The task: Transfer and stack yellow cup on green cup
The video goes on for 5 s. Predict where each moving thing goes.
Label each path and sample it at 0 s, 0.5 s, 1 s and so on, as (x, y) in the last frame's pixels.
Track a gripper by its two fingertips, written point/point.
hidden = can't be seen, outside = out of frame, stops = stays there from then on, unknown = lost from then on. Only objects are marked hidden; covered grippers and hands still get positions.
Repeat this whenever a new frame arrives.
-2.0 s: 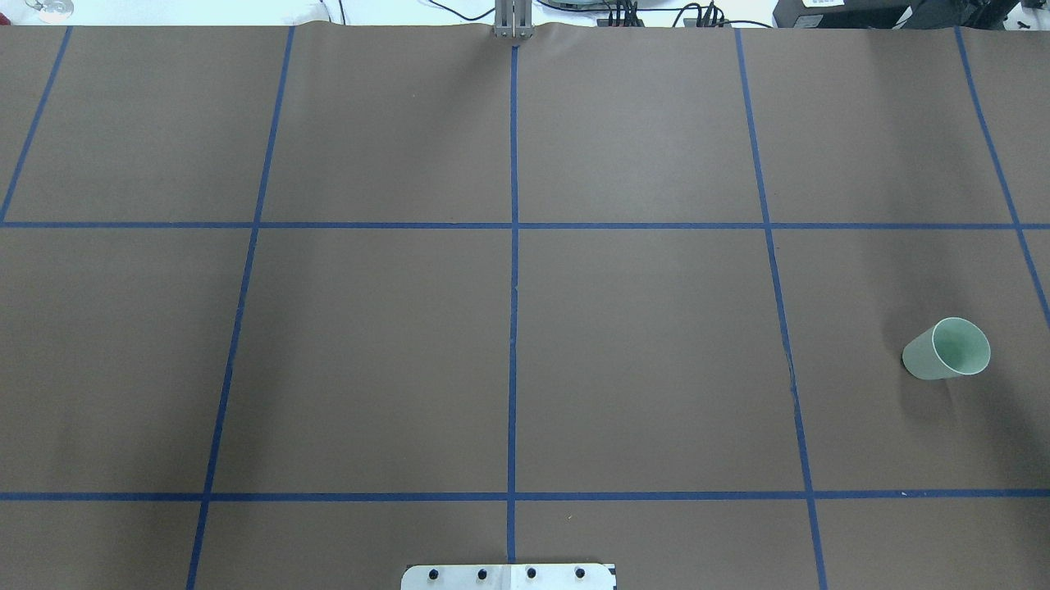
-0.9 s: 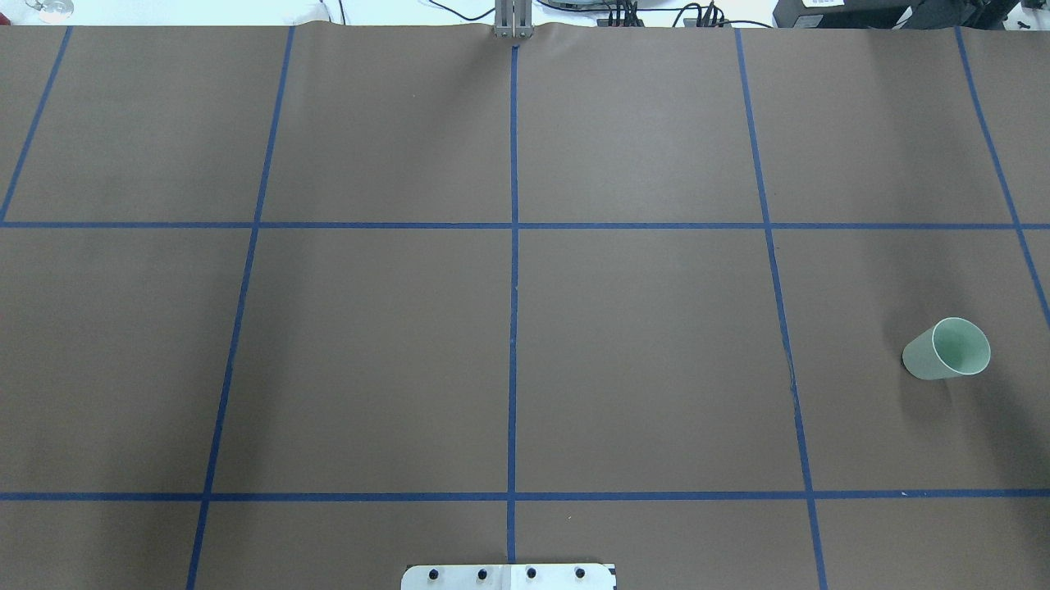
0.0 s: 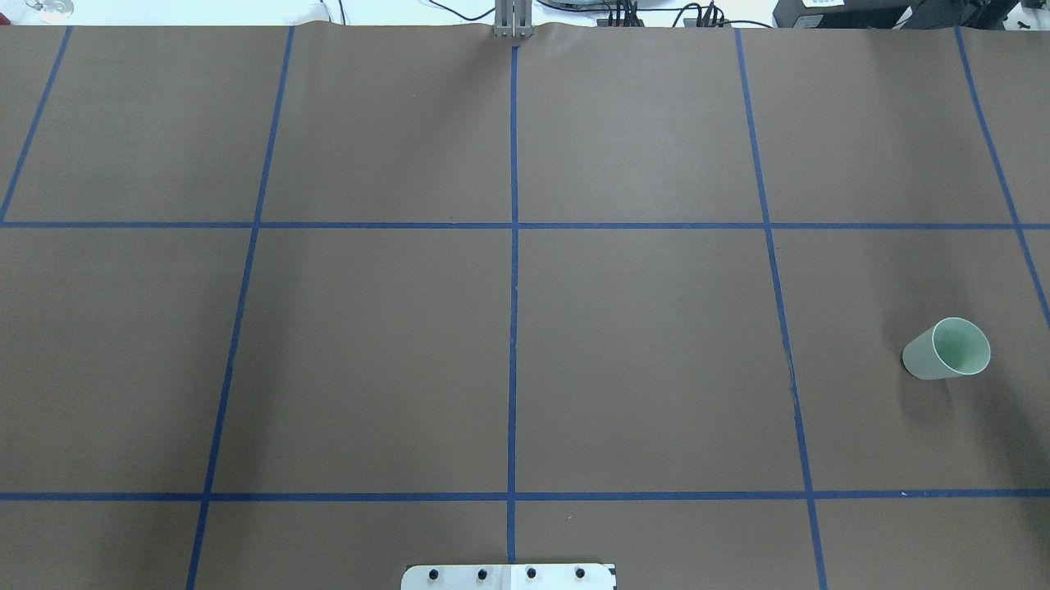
robot's right gripper: outside outside outside outside outside (1048, 254)/outside (1029, 265)/outside (1026, 274)/outside stops

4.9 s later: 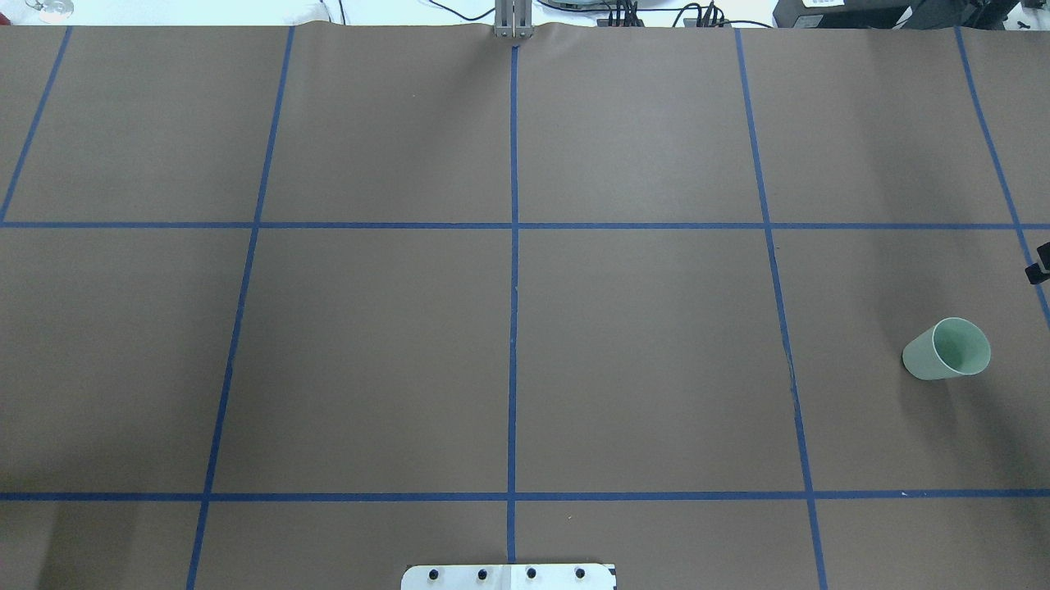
yellow cup: hidden hidden hidden hidden hidden hidden hidden hidden hidden (239, 136) (370, 203)
robot's left gripper: outside outside outside outside outside outside outside outside (70, 148)/(122, 156) (262, 142)/(304, 161) (429, 236)/(459, 268)
robot's right gripper: (1031, 278)/outside (1032, 280)/outside (1030, 280)/outside (1032, 283)/outside (1031, 282)/outside (1020, 280)/outside (1003, 279)/outside (977, 270)/(1033, 265) (932, 235)/(985, 227) (840, 205)/(898, 206) (747, 197)/(808, 203)

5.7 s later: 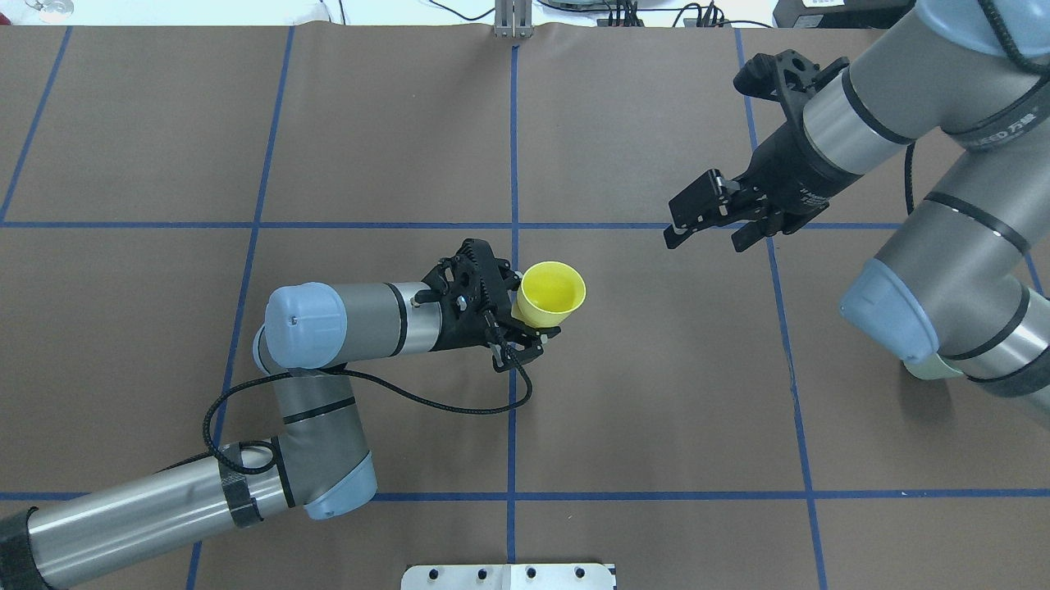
yellow cup: (548, 295) (569, 317) (585, 336) (597, 337) (599, 331) (600, 328) (600, 328) (605, 327) (625, 323) (649, 314) (724, 240)
robot's left gripper: (541, 289)/(558, 331) (568, 311)/(582, 357) (584, 333)/(597, 381) (595, 329)/(608, 379) (595, 323)/(607, 372) (597, 321)/(609, 370) (595, 322)/(608, 371) (596, 316)/(611, 363) (599, 327)/(617, 374) (602, 336)/(611, 359) (598, 326)/(606, 345)
robot's right gripper: (670, 242)/(732, 245) (629, 277)/(690, 277) (612, 293)/(673, 292) (603, 320)/(664, 317) (599, 337)/(655, 332) (603, 340)/(644, 336) (608, 340)/(639, 337) (622, 336)/(628, 336) (629, 326)/(633, 326) (672, 315)/(675, 315) (753, 244)/(756, 245)

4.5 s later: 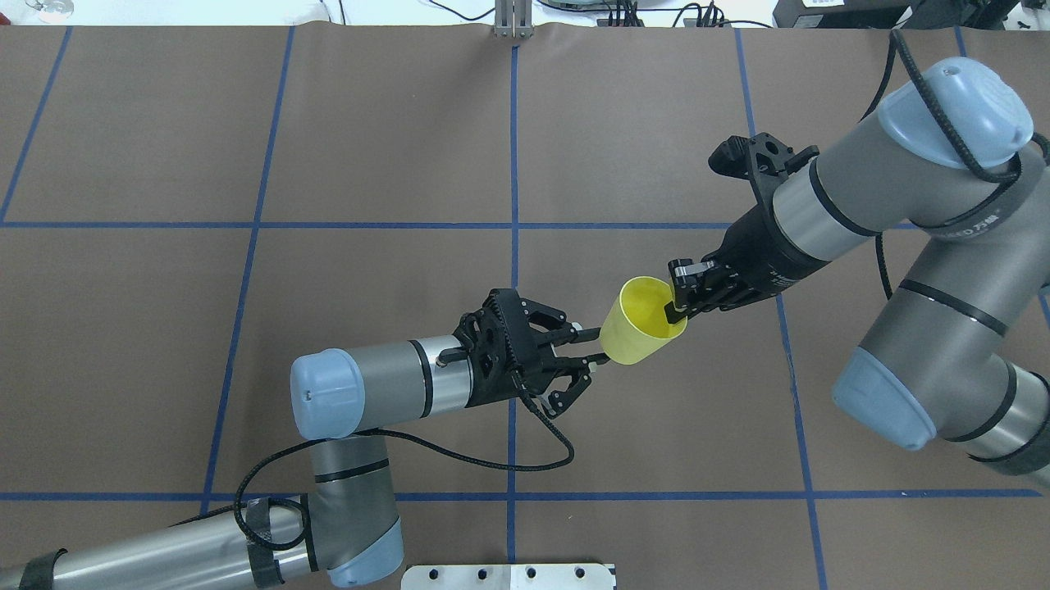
yellow cup: (643, 320) (719, 246) (830, 212) (965, 252) (987, 287) (994, 312) (992, 331) (982, 333) (960, 346) stops
robot's left gripper: (601, 335)/(611, 361) (599, 329)/(607, 348) (561, 278)/(575, 306) (468, 199)/(504, 255) (427, 169)/(466, 220) (423, 170)/(462, 220) (413, 175)/(452, 225) (407, 178)/(446, 227) (399, 183)/(438, 232) (296, 164)/(340, 207) (109, 131)/(166, 163)
robot's right gripper: (670, 315)/(673, 315) (741, 251)/(744, 252) (897, 211)/(900, 212) (997, 255)/(1000, 256) (1024, 293)/(1027, 293) (1032, 323)/(1035, 324) (1023, 330)/(1026, 331) (1017, 327)/(1020, 328) (1006, 326)/(1028, 329) (988, 305)/outside (993, 245)/outside

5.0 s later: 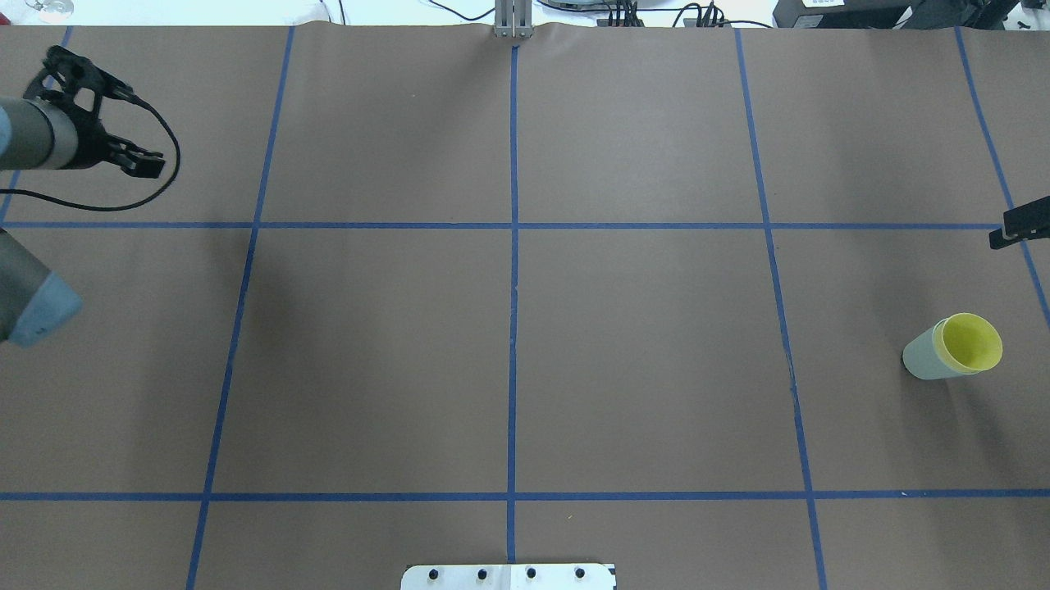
robot's left gripper: (107, 131)/(164, 163) outside/(36, 151) outside outside outside outside outside stops
robot's right gripper: (993, 245)/outside (1010, 206)/outside (1043, 216)/outside outside outside outside outside outside outside outside outside

